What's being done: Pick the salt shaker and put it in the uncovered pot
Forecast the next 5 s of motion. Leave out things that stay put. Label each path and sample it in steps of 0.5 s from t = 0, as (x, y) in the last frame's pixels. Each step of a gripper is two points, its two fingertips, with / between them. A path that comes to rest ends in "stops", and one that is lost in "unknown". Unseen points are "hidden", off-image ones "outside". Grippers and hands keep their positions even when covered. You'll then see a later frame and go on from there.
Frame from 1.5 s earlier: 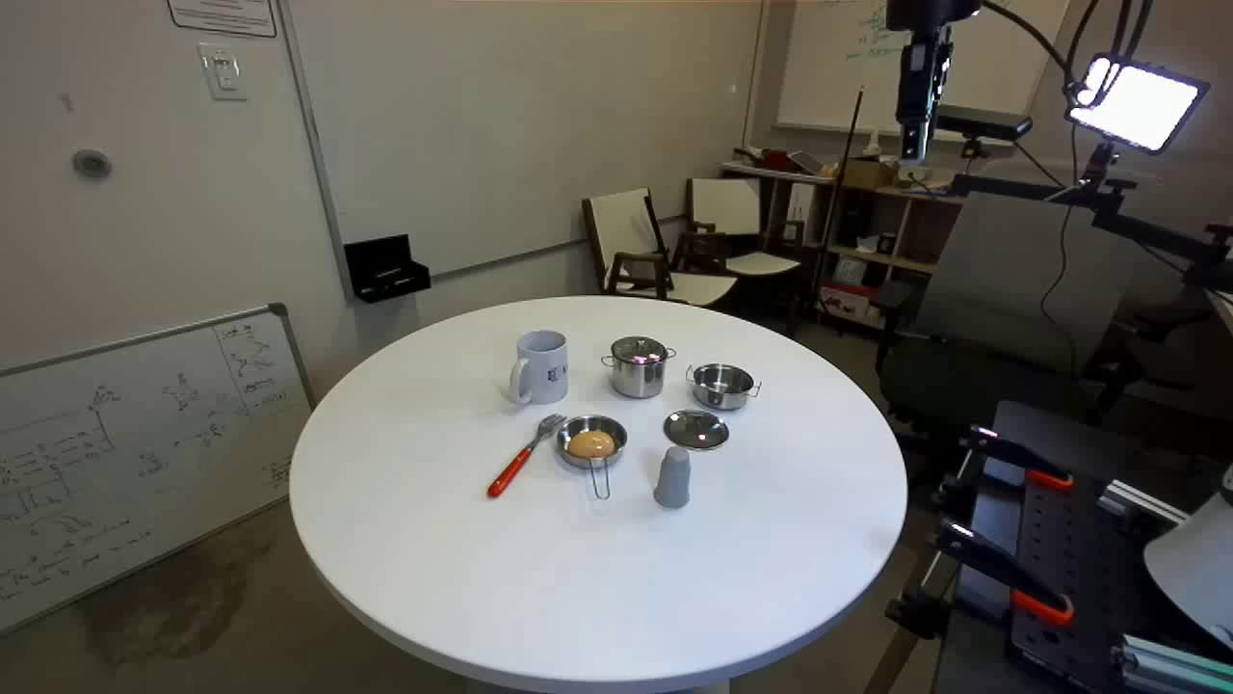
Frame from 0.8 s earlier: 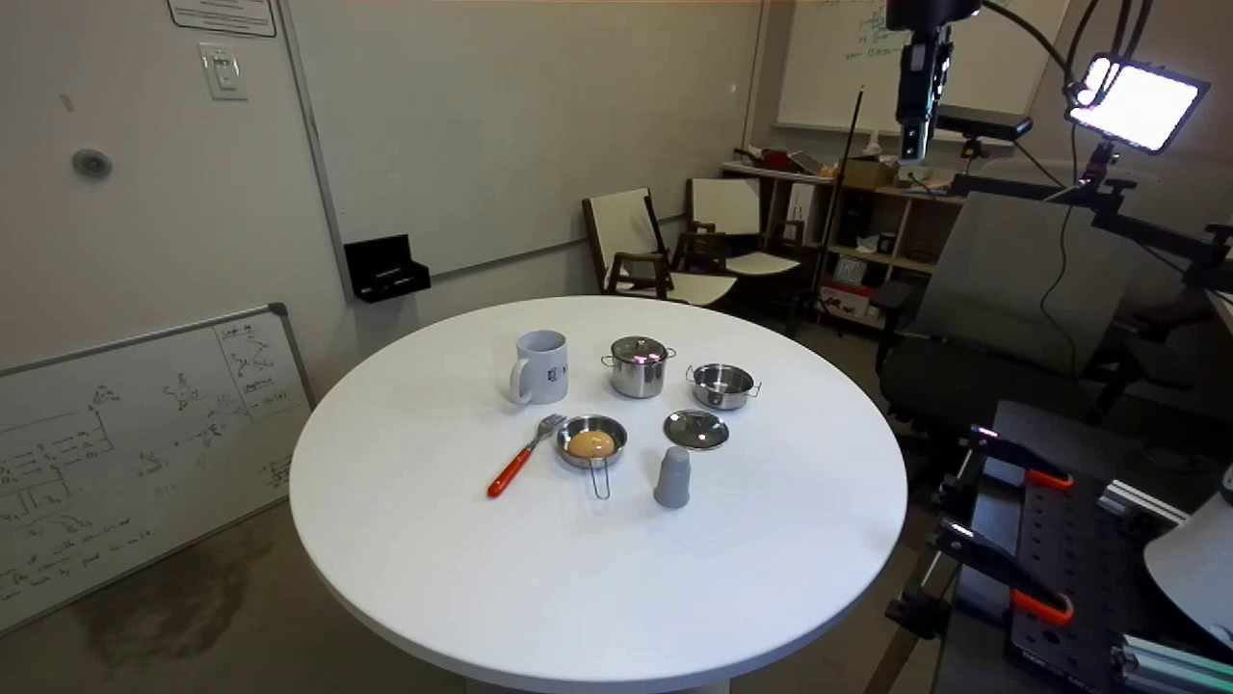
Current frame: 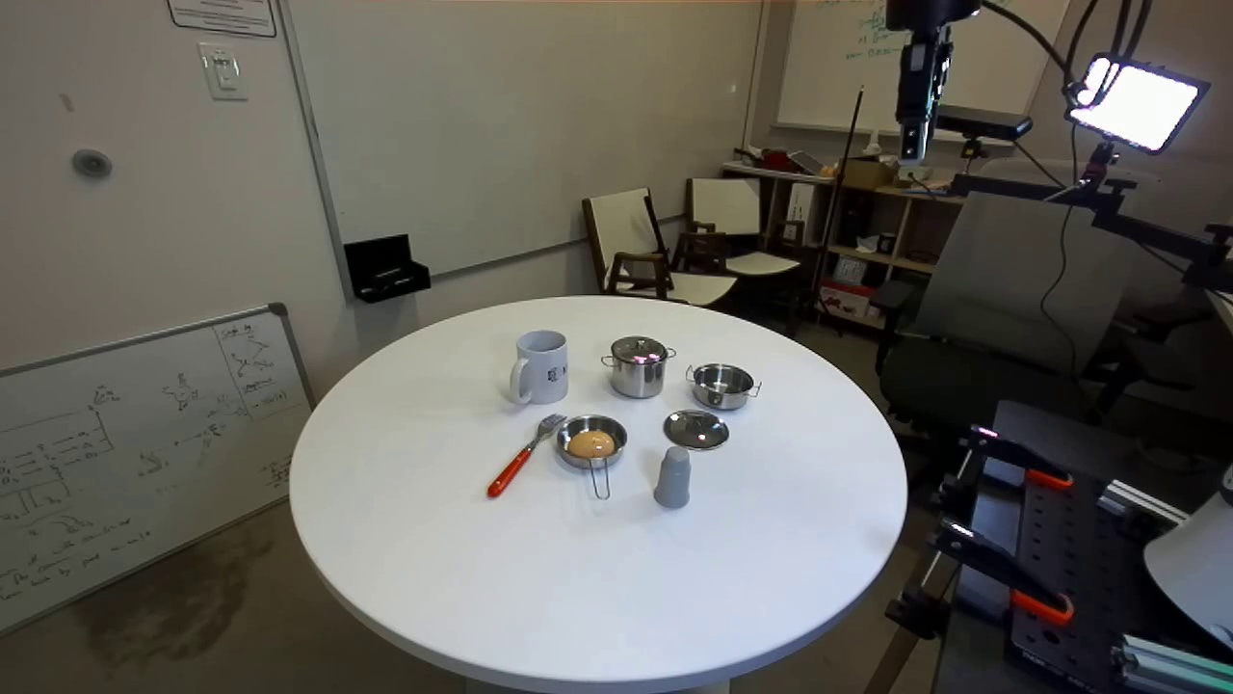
gripper: (919, 138)/(907, 162) (905, 142)/(895, 167) (845, 171)/(843, 198) (795, 234)/(809, 261) (792, 243)/(807, 270) (758, 265)/(773, 295) (690, 308)/(705, 343) (665, 366)/(683, 403) (671, 403)/(685, 440) (671, 405)/(684, 441) (672, 440)/(687, 478)

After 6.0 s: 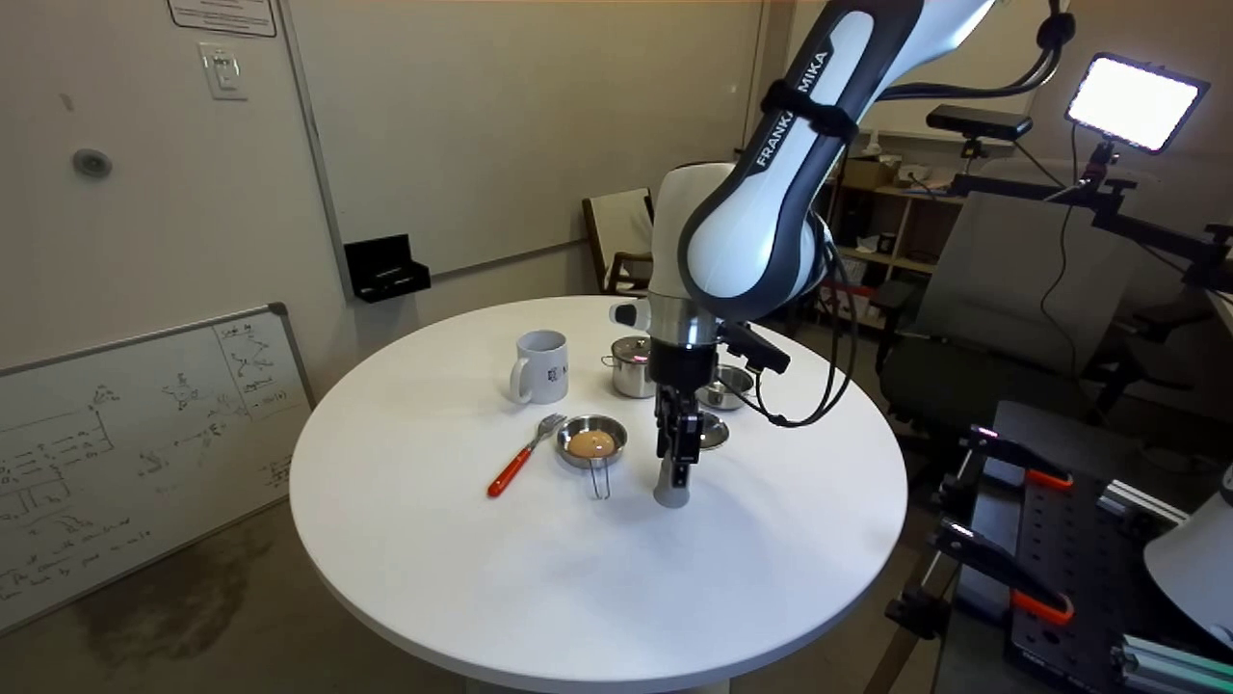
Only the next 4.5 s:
gray salt shaker: (672, 478) (671, 482) (670, 469) (696, 416) (731, 369) (736, 365) (733, 355) (726, 354) (723, 363) (719, 372)
gripper: (662, 456)/(675, 486) (661, 466)/(668, 482) (656, 453)/(663, 470) (684, 399)/(691, 413) (722, 351)/(726, 363) (725, 353)/(728, 365) (729, 335)/(727, 347) (723, 340)/(718, 350) (720, 348)/(714, 358) (724, 345)/(711, 363)

